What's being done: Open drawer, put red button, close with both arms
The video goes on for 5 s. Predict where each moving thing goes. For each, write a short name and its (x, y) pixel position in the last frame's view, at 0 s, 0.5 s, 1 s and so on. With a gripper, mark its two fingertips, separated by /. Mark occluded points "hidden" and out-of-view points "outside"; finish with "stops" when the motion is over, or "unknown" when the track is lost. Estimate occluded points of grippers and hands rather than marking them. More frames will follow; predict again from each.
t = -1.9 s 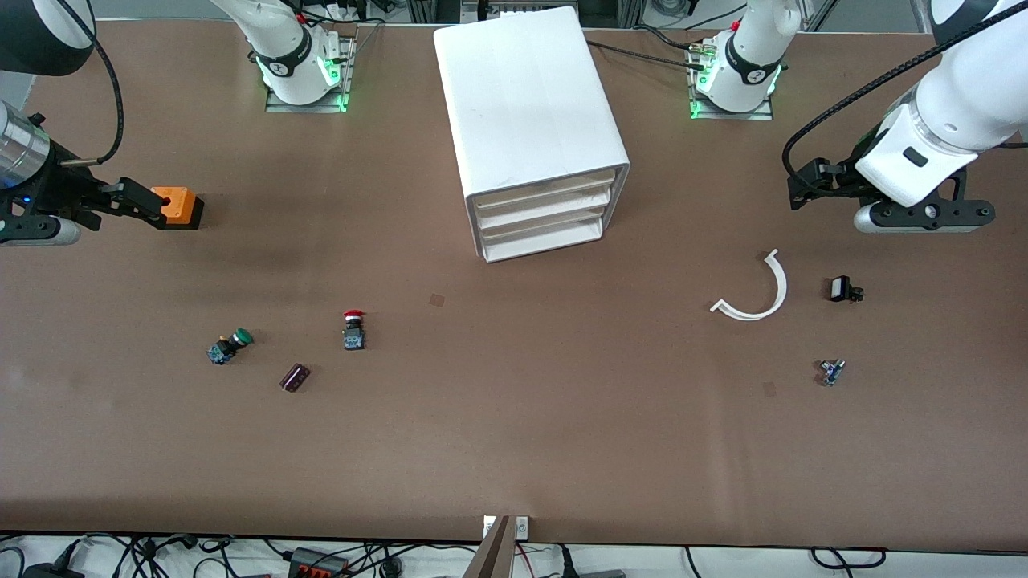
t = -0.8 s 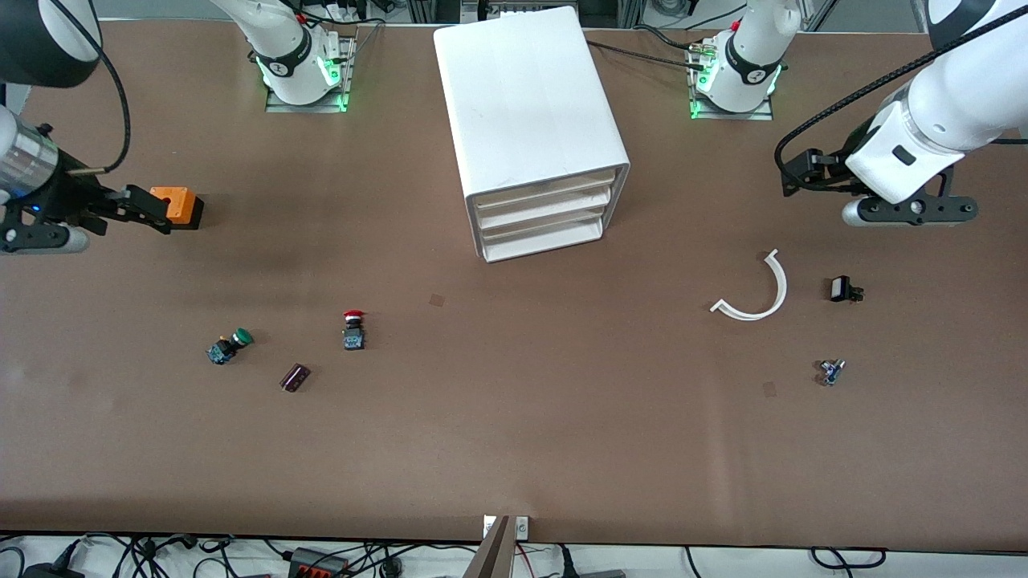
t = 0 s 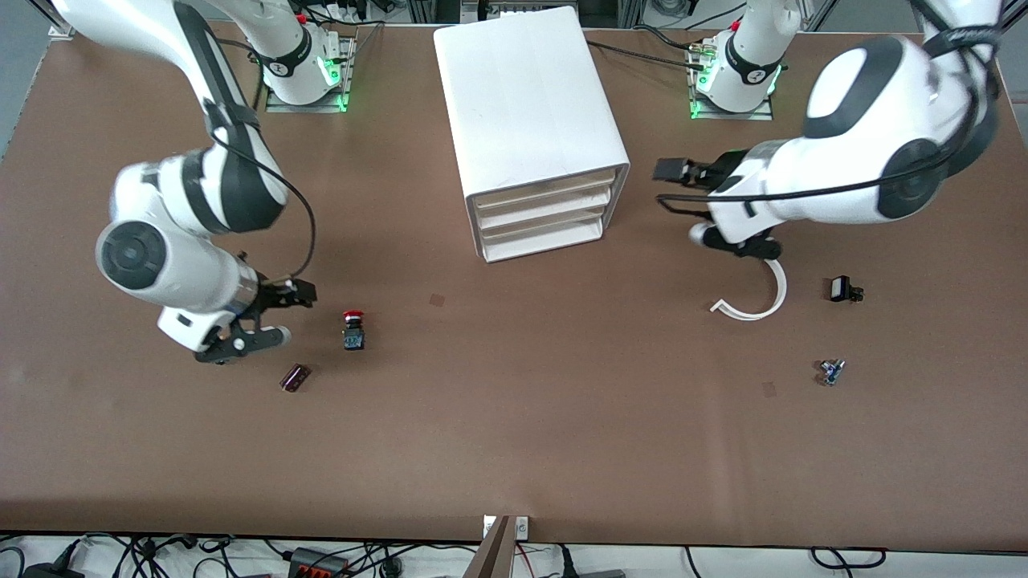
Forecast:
white drawer: (533, 135) (533, 135) (533, 135) (533, 135) (533, 135) (537, 155) (544, 196) (546, 206) stops
robot's left gripper: (654, 174)/(701, 186) (597, 221)/(630, 246) (590, 239)/(606, 264) (572, 216)/(581, 235) (562, 195)/(567, 209) (564, 206)/(565, 208) (579, 252)/(580, 256) (610, 262)/(618, 283) (679, 263)/(709, 283) (763, 273)/(816, 292) (821, 276)/(886, 293)
robot's right gripper: (256, 314)/(306, 303) (291, 345)/(337, 333) (323, 348)/(366, 335) (333, 344)/(374, 331) (333, 342)/(373, 329) (335, 340)/(368, 329) (342, 342)/(360, 336) (360, 351)/(381, 342) (466, 292)/(486, 282) (525, 249)/(544, 240) (528, 249)/(547, 240)

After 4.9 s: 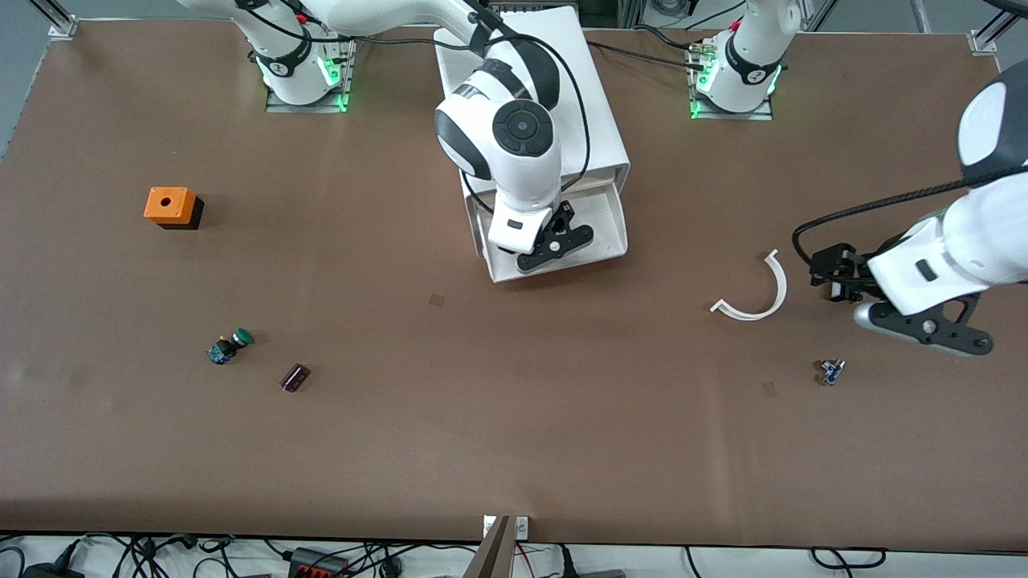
white drawer: (546, 206) (546, 206) (546, 206) (546, 206) (546, 206) (546, 206) (546, 206) (546, 206) (546, 206) (546, 206) (542, 182)
robot's left gripper: (815, 280)/(878, 298) (817, 274)/(882, 288) (817, 274)/(882, 288) (816, 274)/(881, 288) (788, 281)/(852, 289) (703, 325)/(759, 327) (670, 343)/(722, 342) (664, 342)/(716, 340) (626, 337)/(673, 325) (567, 300)/(611, 293) (551, 257)/(595, 254)
robot's right gripper: (525, 251)/(544, 242) (530, 248)/(549, 240) (538, 250)/(558, 242) (522, 260)/(568, 243) (367, 316)/(423, 308) (243, 329)/(300, 327) (160, 310)/(220, 310) (69, 280)/(133, 282) (71, 253)/(134, 255) (85, 224)/(146, 226) (85, 226)/(146, 228)

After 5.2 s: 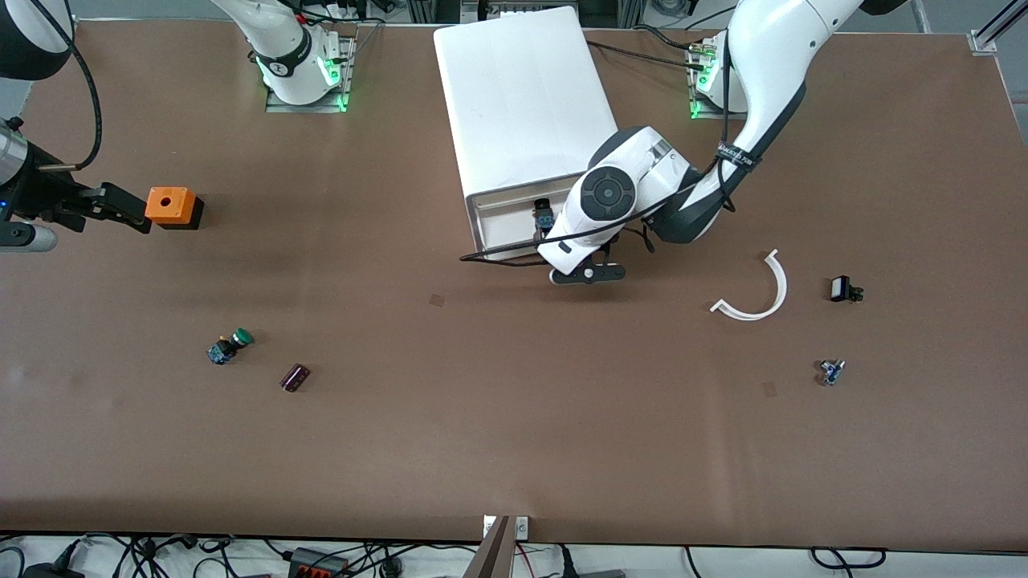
white drawer: (538, 164) (533, 135) stops
robot's left gripper: (548, 245)/(591, 242) (539, 225)/(581, 219) (549, 225)/(592, 218) (628, 281)/(676, 276) (690, 285)/(747, 285) (784, 266)/(846, 275) (841, 240)/(906, 253) (845, 221)/(911, 231) (853, 223)/(919, 232) (865, 223)/(932, 231) (866, 220)/(933, 228)

